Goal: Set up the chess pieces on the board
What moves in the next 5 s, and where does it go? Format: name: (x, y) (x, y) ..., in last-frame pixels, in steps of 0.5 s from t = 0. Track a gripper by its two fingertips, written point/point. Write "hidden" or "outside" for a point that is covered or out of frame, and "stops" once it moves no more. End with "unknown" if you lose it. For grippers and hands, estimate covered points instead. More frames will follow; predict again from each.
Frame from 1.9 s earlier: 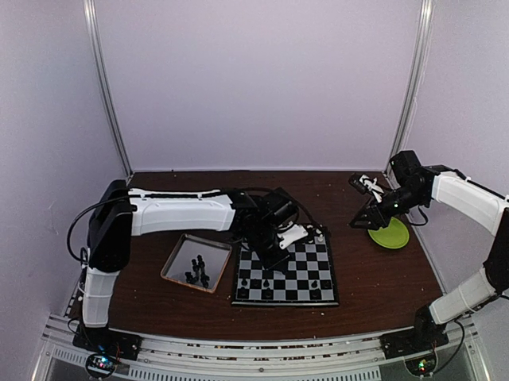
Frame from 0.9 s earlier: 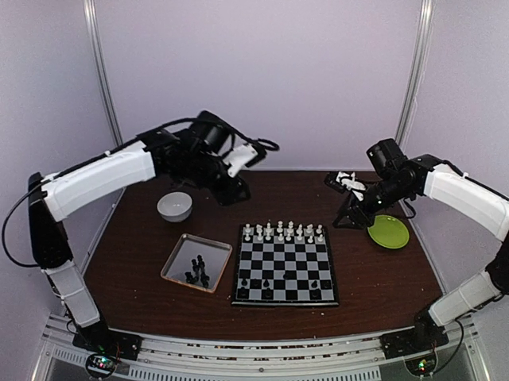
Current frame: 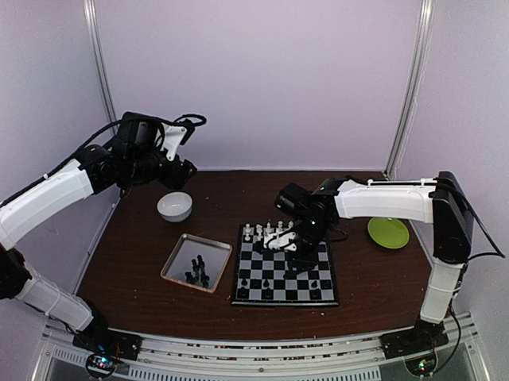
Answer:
black chess rook: (286, 275) (286, 275) (287, 273) (309, 268) (320, 274) (326, 286) (328, 291) stops
left gripper: (187, 179)/(196, 169) (192, 186)/(202, 176) (192, 186)/(202, 176) (192, 186)/(202, 177) (193, 187)/(203, 178) (194, 187)/(204, 179) (195, 189)/(205, 180) (196, 191)/(206, 183) (193, 192)/(203, 182) (182, 187)/(192, 169) (162, 199)/(170, 189)
right gripper: (285, 274)/(295, 277) (282, 273)/(290, 275) (284, 271)/(289, 274) (306, 266)/(312, 268) (318, 271)/(323, 273) (324, 283)/(329, 285) (325, 288)/(331, 291) (325, 289)/(332, 291) (329, 263)/(340, 268) (351, 173)/(374, 191) (348, 219)/(370, 232)

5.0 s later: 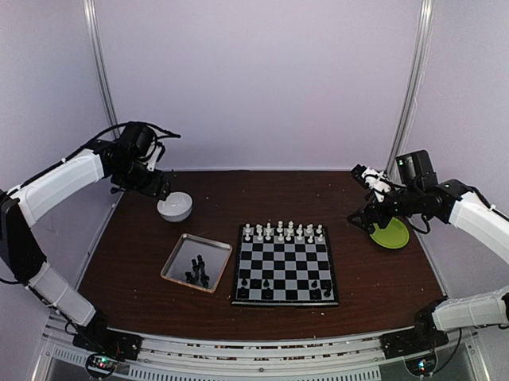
tall black chess piece: (200, 262) (200, 262) (200, 262) (200, 262) (205, 257) (210, 251) (229, 252) (266, 264) stops
left gripper: (161, 199)/(169, 189) (184, 232)/(193, 224) (197, 258)/(207, 255) (198, 260)/(204, 259) (203, 255)/(208, 253) (208, 250)/(213, 247) (226, 251)/(231, 248) (263, 262)/(269, 260) (263, 263)/(269, 261) (255, 250)/(267, 246) (196, 179)/(209, 168)
right gripper: (348, 219)/(370, 233) (344, 220)/(368, 233) (344, 220)/(368, 233) (344, 220)/(368, 233) (344, 220)/(368, 233) (344, 220)/(368, 233) (344, 220)/(368, 233) (343, 220)/(368, 233) (343, 221)/(367, 233) (337, 225)/(359, 235) (298, 237)/(311, 243)

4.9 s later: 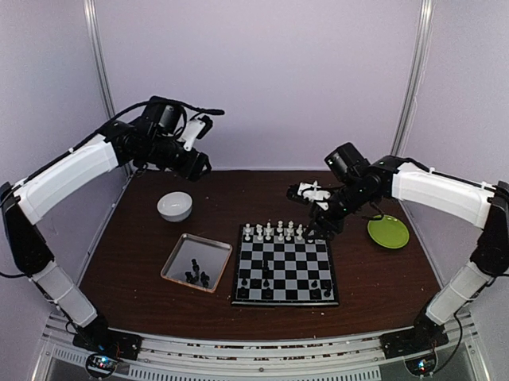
tall black chess piece: (266, 266) (266, 266) (266, 266) (267, 261) (282, 253) (305, 269) (299, 281) (297, 281) (295, 283) (294, 288) (293, 291)
right gripper: (303, 235)/(316, 240) (265, 254)/(277, 260) (263, 260)/(271, 263) (264, 257)/(270, 259) (280, 249)/(285, 251) (303, 265)/(308, 268) (297, 277)/(303, 279) (295, 277)/(301, 280) (294, 280)/(299, 282) (292, 284)/(297, 287) (290, 288)/(296, 291)

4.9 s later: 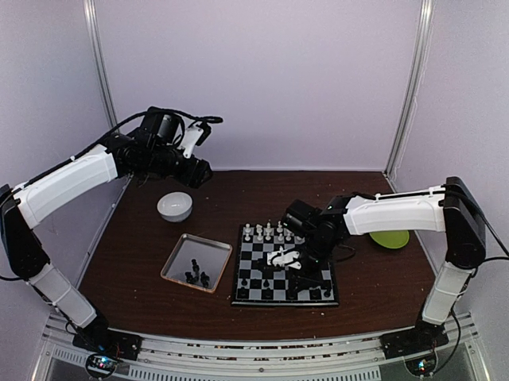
tall black chess piece: (195, 266) (195, 266) (195, 266) (195, 266) (195, 266) (195, 263) (216, 250) (258, 250) (274, 271) (279, 282) (278, 288)
left gripper: (198, 187)/(212, 174) (200, 187)/(213, 175) (204, 192)/(216, 183) (200, 219)/(210, 213) (196, 246)/(203, 243) (194, 261)/(199, 260) (214, 248)/(219, 246) (255, 249)/(260, 246) (271, 269)/(277, 267) (276, 281)/(282, 279) (275, 287)/(282, 285)
right gripper: (290, 288)/(296, 291) (288, 287)/(297, 291) (308, 255)/(317, 259) (314, 250)/(322, 255) (319, 247)/(327, 252) (322, 245)/(330, 250) (322, 246)/(330, 250) (327, 241)/(337, 246) (340, 226)/(357, 234) (344, 221)/(363, 230) (343, 221)/(363, 230)

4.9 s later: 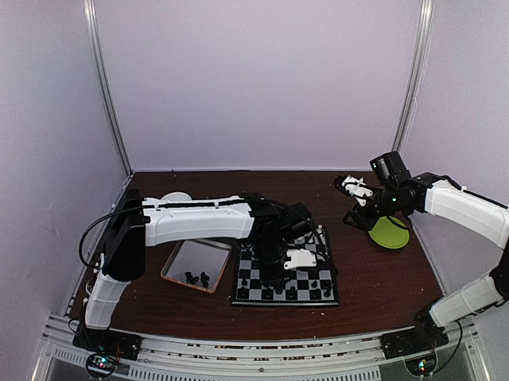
black chess knight: (189, 277) (189, 277) (189, 277) (189, 277) (189, 277) (189, 277) (189, 277) (189, 277) (189, 276) (191, 263) (225, 260)
left gripper: (275, 287)/(282, 285) (276, 289)/(282, 287) (275, 290)/(282, 288) (262, 274)/(272, 271) (244, 248)/(256, 244) (211, 259)/(221, 255) (182, 270)/(191, 267) (185, 273)/(193, 271) (186, 275)/(191, 273) (189, 262)/(194, 259) (222, 260)/(228, 257)

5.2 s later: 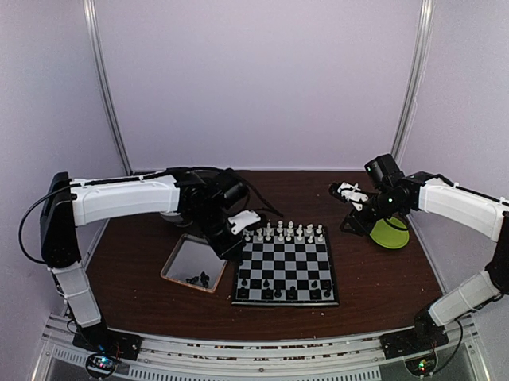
black chess knight: (239, 260) (252, 281) (256, 290) stops
left gripper: (235, 260)/(241, 257) (249, 281)/(255, 278) (253, 289)/(259, 287) (251, 291)/(258, 288) (250, 288)/(258, 285) (249, 282)/(258, 278) (210, 260)/(219, 256) (185, 270)/(194, 267) (187, 280)/(194, 277) (188, 281)/(193, 279) (188, 275)/(193, 273)

